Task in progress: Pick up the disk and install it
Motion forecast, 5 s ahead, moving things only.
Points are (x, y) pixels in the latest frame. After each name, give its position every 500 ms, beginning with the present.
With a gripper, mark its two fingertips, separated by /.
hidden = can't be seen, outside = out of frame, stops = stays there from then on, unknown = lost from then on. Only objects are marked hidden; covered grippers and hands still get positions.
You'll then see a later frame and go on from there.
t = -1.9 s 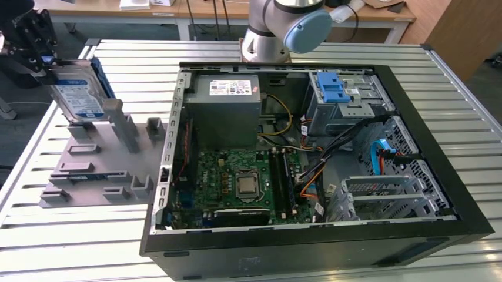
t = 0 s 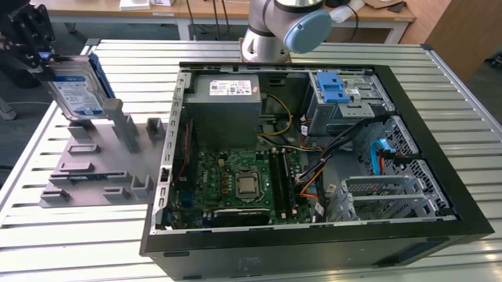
hard disk in blue caddy: (78, 88) (78, 87) (77, 86) (76, 85) (76, 84) (75, 83) (74, 82) stops
black robot gripper: (50, 79)/(55, 69) (49, 78)/(54, 68) (49, 77)/(53, 67) (48, 76)/(53, 66) (47, 75)/(52, 65) (46, 74)/(51, 64) (45, 73)/(50, 62) (44, 71)/(49, 61) stops

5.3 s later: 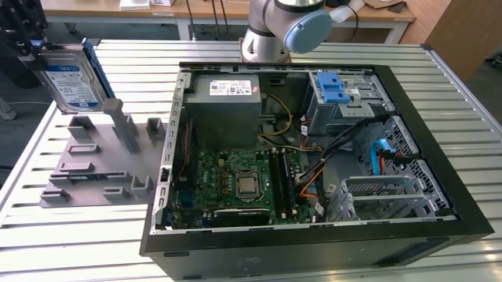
hard disk in blue caddy: (72, 78) (71, 77) (70, 75) (68, 73) (67, 71) (67, 70) (66, 69) (65, 68) (64, 67) stops
black robot gripper: (42, 69)/(47, 59) (41, 67)/(45, 57) (39, 65)/(44, 55) (38, 63)/(43, 52) (37, 62)/(42, 52) (36, 60)/(42, 50) (35, 59)/(40, 49) (34, 58)/(39, 48) (33, 56)/(38, 46) (31, 54)/(37, 44) (30, 52)/(36, 42)

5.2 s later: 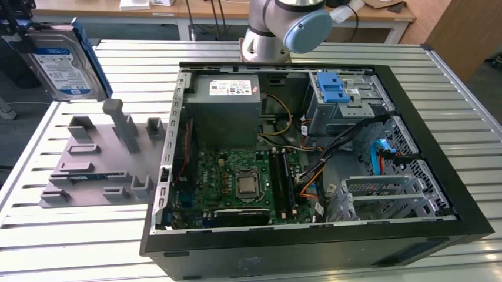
hard disk in blue caddy: (62, 63) (61, 61) (60, 60) (60, 59) (58, 57) (57, 55) (56, 52) (54, 50) (53, 48) (51, 45) (50, 43)
black robot gripper: (30, 52)/(35, 42) (29, 50)/(34, 40) (27, 49)/(33, 38) (27, 47)/(32, 37) (25, 45)/(31, 35) (23, 43)/(29, 33) (22, 41)/(27, 31) (20, 38)/(26, 28) (18, 35)/(24, 25) (16, 33)/(23, 23) (14, 30)/(21, 20)

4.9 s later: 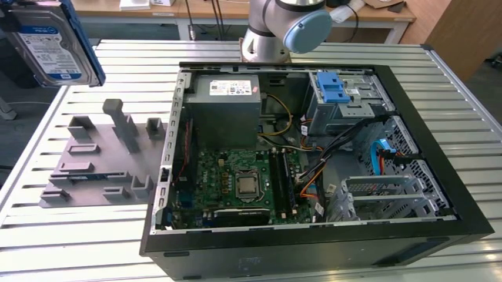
hard disk in blue caddy: (50, 43) (49, 40) (47, 37) (45, 34) (44, 32) (42, 29) (40, 26) (38, 23) (36, 20) (34, 17) (33, 14)
black robot gripper: (15, 31)/(21, 20) (13, 27)/(19, 17) (11, 24)/(17, 14) (9, 21)/(15, 11) (6, 18)/(12, 8) (4, 15)/(10, 4) (1, 12)/(8, 2) outside outside outside outside

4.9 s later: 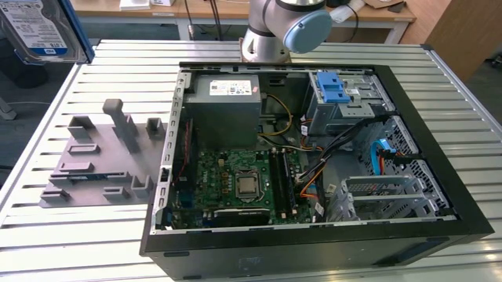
hard disk in blue caddy: (33, 14) (32, 12) (31, 11) (32, 10) (35, 9) (40, 9) (45, 9) (49, 9) stops

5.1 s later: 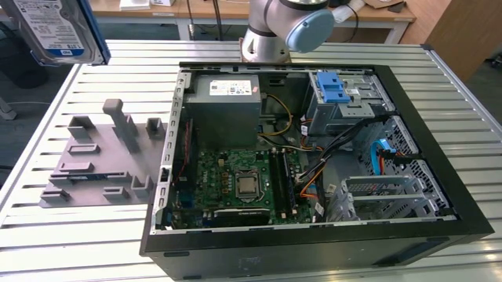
hard disk in blue caddy: (49, 13) (55, 14) (62, 15) (69, 17) (74, 19) (80, 20) (86, 21) (92, 23) (98, 24) (104, 26) (110, 28)
black robot gripper: outside outside outside outside (35, 2)/(41, 0) (42, 3)/(47, 0) (48, 4)/(53, 0) (54, 6)/(59, 0) (61, 7)/(66, 0) (67, 9)/(72, 0) (74, 10)/(78, 0)

